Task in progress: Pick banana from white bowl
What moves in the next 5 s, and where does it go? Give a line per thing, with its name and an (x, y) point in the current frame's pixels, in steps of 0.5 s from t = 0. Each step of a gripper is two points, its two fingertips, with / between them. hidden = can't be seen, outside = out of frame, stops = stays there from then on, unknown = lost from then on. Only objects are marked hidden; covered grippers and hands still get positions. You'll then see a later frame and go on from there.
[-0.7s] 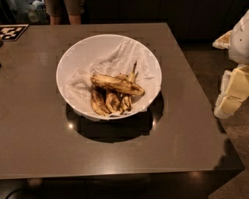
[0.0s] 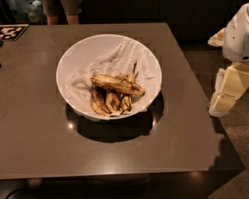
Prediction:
robot gripper: (215, 114)/(209, 42) (201, 108)/(194, 40) (188, 103)/(179, 37) (171, 98)/(163, 36) (149, 93)/(146, 36) (127, 88)/(129, 36) (117, 89)/(121, 42) (114, 92)/(120, 52) (115, 92)/(120, 67) (116, 90)/(118, 77) (117, 91)/(119, 77)

